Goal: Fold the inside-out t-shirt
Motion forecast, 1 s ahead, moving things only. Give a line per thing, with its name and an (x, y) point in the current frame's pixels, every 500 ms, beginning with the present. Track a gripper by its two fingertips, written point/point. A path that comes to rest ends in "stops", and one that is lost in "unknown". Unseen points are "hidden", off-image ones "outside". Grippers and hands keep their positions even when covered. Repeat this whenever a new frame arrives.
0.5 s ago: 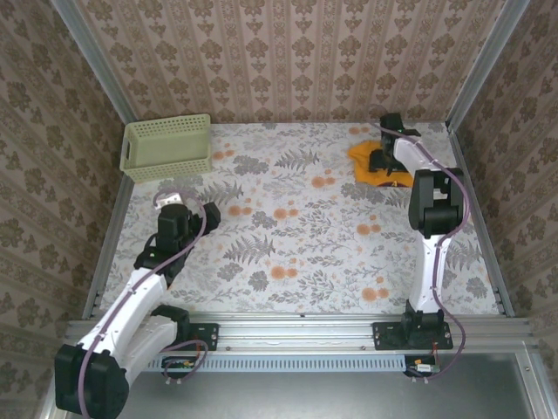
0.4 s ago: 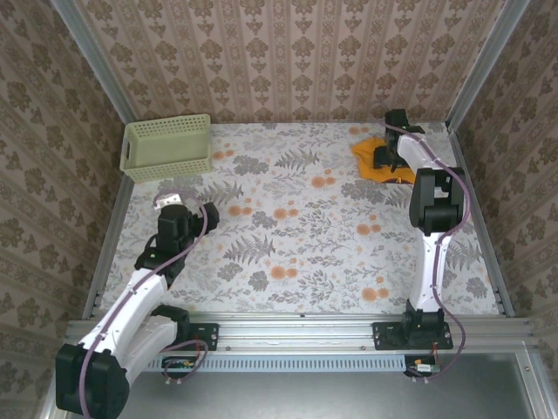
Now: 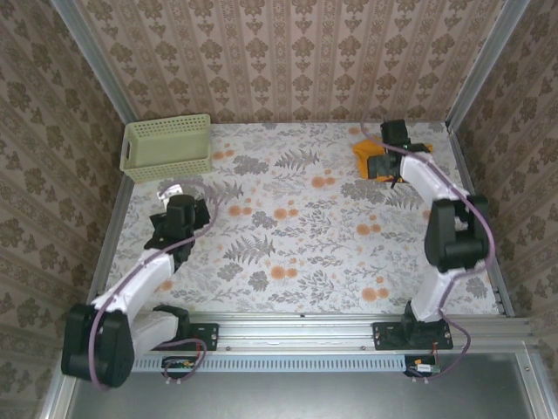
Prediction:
robot's right gripper: (378, 170)/(409, 167) (379, 208)/(410, 210) (372, 198)/(402, 197)

